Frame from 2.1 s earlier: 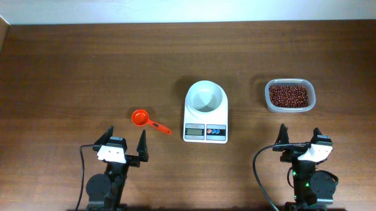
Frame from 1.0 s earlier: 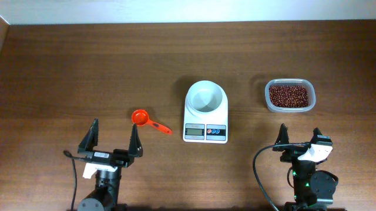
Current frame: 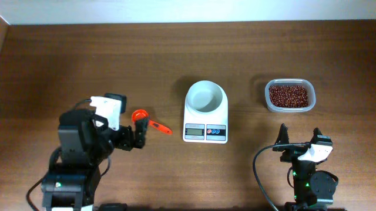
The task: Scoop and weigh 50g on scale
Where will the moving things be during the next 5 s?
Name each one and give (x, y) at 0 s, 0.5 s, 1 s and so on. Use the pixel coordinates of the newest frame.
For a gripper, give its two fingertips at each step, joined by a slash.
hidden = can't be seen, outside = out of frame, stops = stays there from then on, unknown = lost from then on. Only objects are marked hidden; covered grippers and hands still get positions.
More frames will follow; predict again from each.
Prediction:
orange measuring scoop: (148, 121) (148, 121) (148, 121) (148, 121) (146, 120) (147, 119) (154, 123) (166, 129) (178, 135) (186, 138) (192, 138)
robot's left gripper: (114, 112)/(146, 118) (115, 123)/(138, 110) (131, 132)/(139, 120) (134, 132)/(139, 123) (137, 126)/(137, 126) (134, 123)/(134, 123) (137, 124)/(137, 124) (148, 138)/(148, 138) (164, 142)/(164, 142) (173, 145)/(173, 145) (173, 148)/(175, 143)
robot's right gripper: (284, 125)/(316, 129) (284, 125)/(315, 129) (284, 125)/(315, 129) (284, 125)/(315, 129) (284, 125)/(315, 129) (284, 125)/(315, 129) (248, 145)/(257, 140) (227, 142)/(235, 144) (190, 141)/(196, 139) (187, 141)/(191, 140) (189, 142)/(189, 142)

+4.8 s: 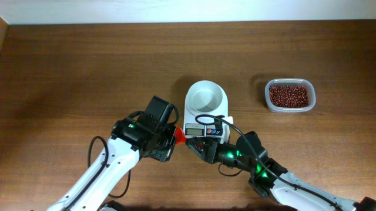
orange measuring scoop: (186, 138) (202, 138) (271, 101) (275, 93) (276, 91) (276, 91) (276, 90) (276, 91) stops
robot's left gripper: (174, 145)/(174, 145) (151, 138)/(158, 128) (204, 133)/(204, 133) (208, 131)/(208, 131) (211, 130)/(211, 130) (207, 133)/(207, 133) (185, 120)/(185, 120) (214, 128)/(214, 128) (209, 129)/(209, 129) (210, 130)/(210, 130) (208, 132)/(208, 132)
robot's right gripper: (188, 142)/(190, 142) (200, 146)/(200, 146) (274, 106)/(274, 106) (278, 93)/(278, 93) stops

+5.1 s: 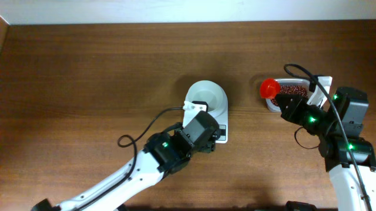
orange measuring scoop: (274, 94) (276, 111) (277, 121) (277, 121) (294, 116) (294, 116) (301, 105) (302, 100) (303, 96) (303, 93) (269, 88)
robot's left gripper: (197, 128)/(212, 129) (162, 125)/(183, 150) (156, 120)/(173, 149) (154, 117)/(171, 145) (156, 117)/(172, 144) (148, 115)/(163, 143) (149, 113)/(165, 141) stops
robot's right gripper: (277, 96)/(277, 96) (278, 114)/(278, 114) (279, 124)/(279, 124) (279, 124)/(279, 124) (294, 119)/(294, 119) (294, 119)/(295, 119) (299, 113)/(299, 113) (302, 97)/(302, 97) (302, 99)/(302, 99) (310, 98)/(310, 98) (277, 91)/(277, 91)

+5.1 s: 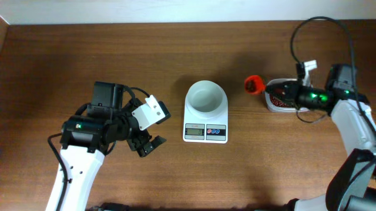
orange measuring scoop: (261, 87) (220, 92) (217, 92) (215, 91) (214, 91) (223, 85) (264, 85) (299, 94) (285, 92) (270, 90) (254, 89)
robot's right gripper: (265, 89)/(265, 89) (224, 95)/(224, 95) (220, 97)/(220, 97) (220, 92)/(220, 92) (222, 91)/(222, 91) (215, 97)/(215, 97) (297, 92)/(298, 92) (297, 103)/(298, 103) (306, 103)/(306, 103) (308, 97)/(308, 97) (243, 91)/(243, 91)

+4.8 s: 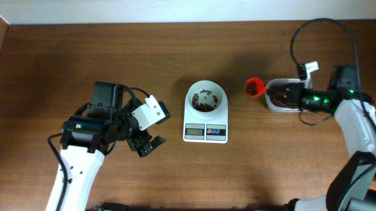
orange measuring scoop: (261, 89) (244, 88) (227, 88) (216, 88) (216, 90) (217, 91) (215, 90) (234, 79) (289, 94) (291, 100) (292, 95)
robot's right gripper: (269, 92)/(269, 92) (225, 94)/(225, 94) (224, 91)/(224, 91) (222, 90)/(222, 90) (222, 93)/(222, 93) (224, 94)/(224, 93) (221, 95)/(221, 95) (223, 91)/(223, 91) (306, 99)/(306, 99) (293, 102)/(293, 102) (311, 99)/(312, 99)

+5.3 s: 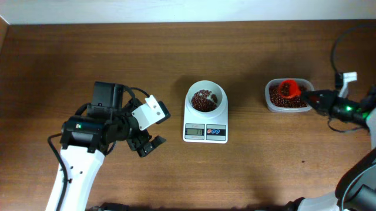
orange measuring scoop: (295, 91) (229, 99) (220, 86) (218, 85) (217, 89) (217, 88) (219, 88) (218, 89) (215, 90) (243, 84) (288, 75)
robot's right gripper: (302, 95)/(302, 95) (237, 101)/(237, 101) (228, 88)/(228, 88) (224, 87)/(224, 87) (219, 93)/(219, 93) (221, 91)/(222, 91) (223, 91)/(223, 91) (223, 90)/(223, 90) (220, 93)/(220, 93) (218, 92)/(219, 92) (293, 98)/(293, 98)

